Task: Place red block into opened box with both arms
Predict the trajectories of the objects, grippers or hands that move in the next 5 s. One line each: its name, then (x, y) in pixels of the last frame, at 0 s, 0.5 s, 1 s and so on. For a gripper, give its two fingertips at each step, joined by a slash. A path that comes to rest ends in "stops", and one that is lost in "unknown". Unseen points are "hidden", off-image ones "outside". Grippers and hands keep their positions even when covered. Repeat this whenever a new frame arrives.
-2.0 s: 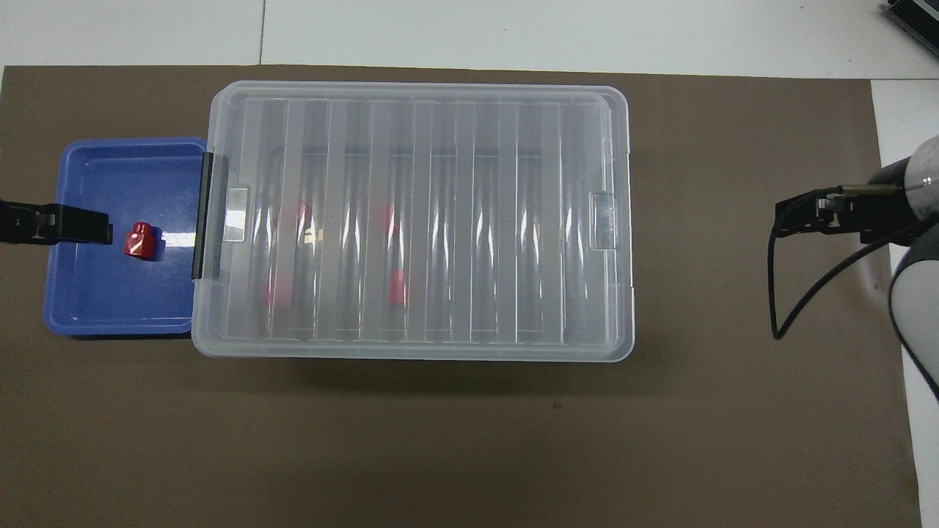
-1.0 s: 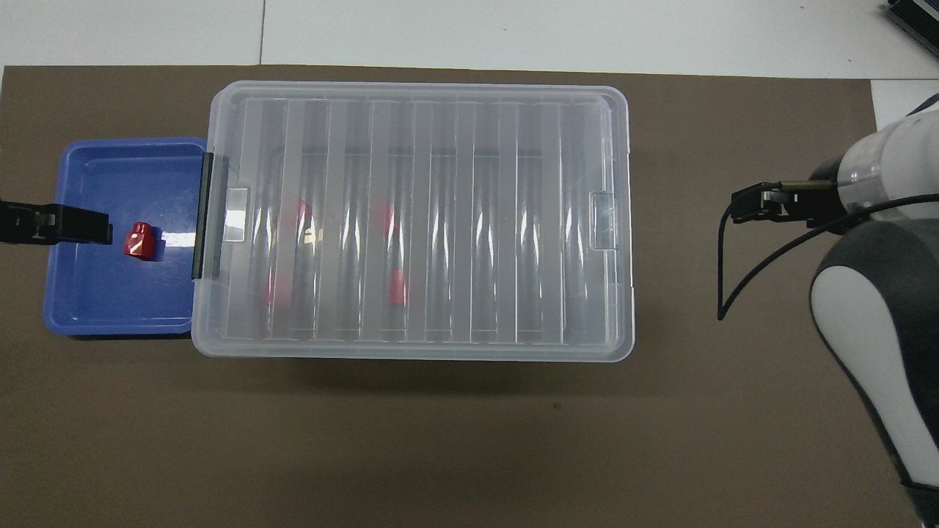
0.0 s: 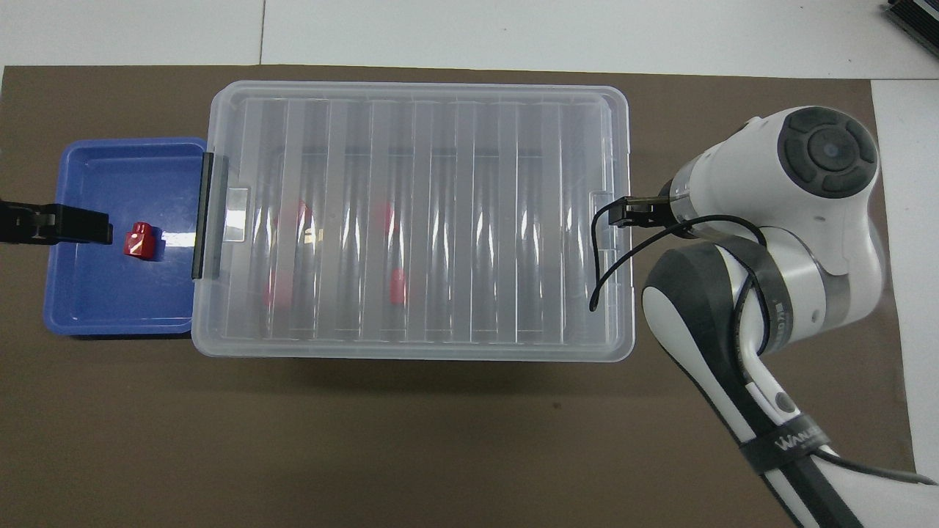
clear ribbed plastic lid: (418, 220) (418, 220) (440, 219) (479, 219) (526, 219) (561, 219) (577, 220) stops
robot's left gripper: (101, 232)/(13, 233) (101, 232)/(13, 233) (101, 232)/(13, 233) (101, 232)/(13, 233) (101, 232)/(13, 233) (101, 232)/(13, 233) (100, 237)/(12, 238) (112, 228)/(44, 229) (172, 249)/(119, 248) (167, 252)/(120, 249) (152, 253)/(130, 251)
robot's right gripper: (679, 221)/(623, 218) (663, 229)/(610, 227) (700, 227)/(647, 222) (741, 220)/(687, 218) (770, 218)/(716, 218) (808, 219)/(753, 219) (834, 222)/(779, 223) (840, 222)/(778, 224) (829, 232)/(758, 224) (818, 252)/(743, 243) (829, 247)/(753, 236)

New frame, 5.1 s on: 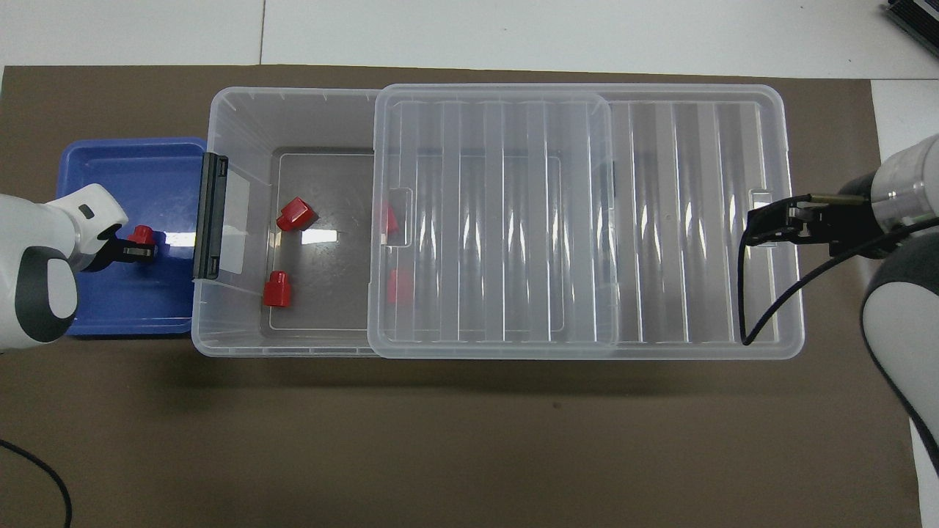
red block: (141, 242) (128, 222) (216, 201) (303, 204) (324, 225) (330, 247) (333, 260) stops
robot's left gripper: (148, 253)/(128, 252) (119, 224)/(97, 228) (257, 190)/(236, 205) (335, 205)/(316, 217) (331, 222)/(311, 229) (339, 255)/(320, 259) (342, 265)/(323, 268) (355, 259)/(307, 268) (321, 246)/(261, 259) (125, 245)/(42, 253) (67, 246)/outside
robot's right gripper: (830, 247)/(754, 236) (831, 246)/(755, 235) (831, 246)/(755, 235) (831, 246)/(755, 235) (831, 246)/(755, 235) (831, 246)/(755, 235) (831, 246)/(755, 235) (835, 246)/(759, 235) (839, 246)/(763, 234) (846, 247)/(770, 234) (853, 243)/(779, 229)

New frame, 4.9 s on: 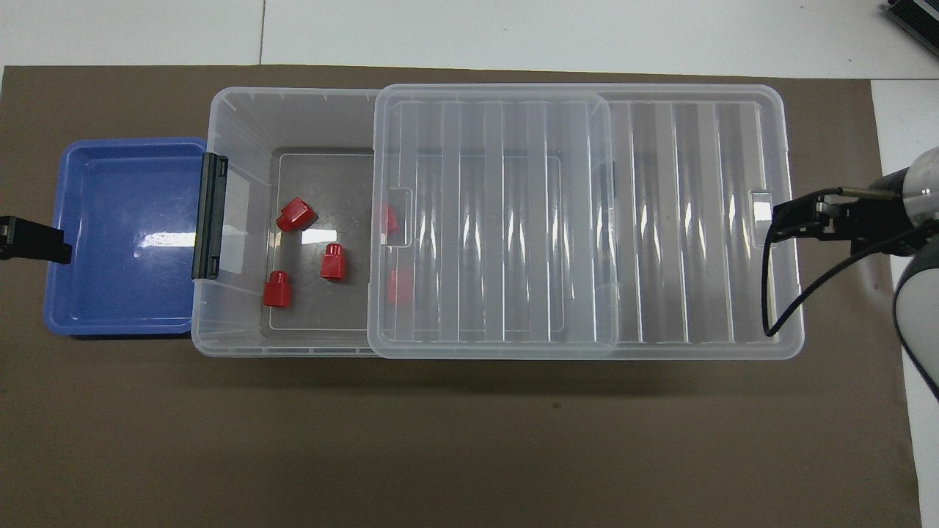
clear ribbed plastic lid: (584, 220) (584, 220) (584, 220) (582, 220) (551, 220) (471, 220) (426, 220) stops
robot's left gripper: (59, 253)/outside (117, 235)/(35, 229) (152, 238)/(72, 228) (151, 239)/(72, 229) (151, 238)/(72, 228) (131, 237)/(47, 227) (97, 243)/(3, 233) (101, 232)/(7, 221) (116, 213)/(29, 203) stops
robot's right gripper: (852, 246)/(776, 232) (831, 224)/(799, 216) (819, 219)/(818, 218) (801, 220)/(800, 220) (759, 222)/(758, 221) (680, 229)/(679, 229) (641, 238)/(641, 238) (640, 238)/(639, 238) (689, 238)/(673, 237) (823, 236)/(751, 227) (877, 229)/(796, 217)

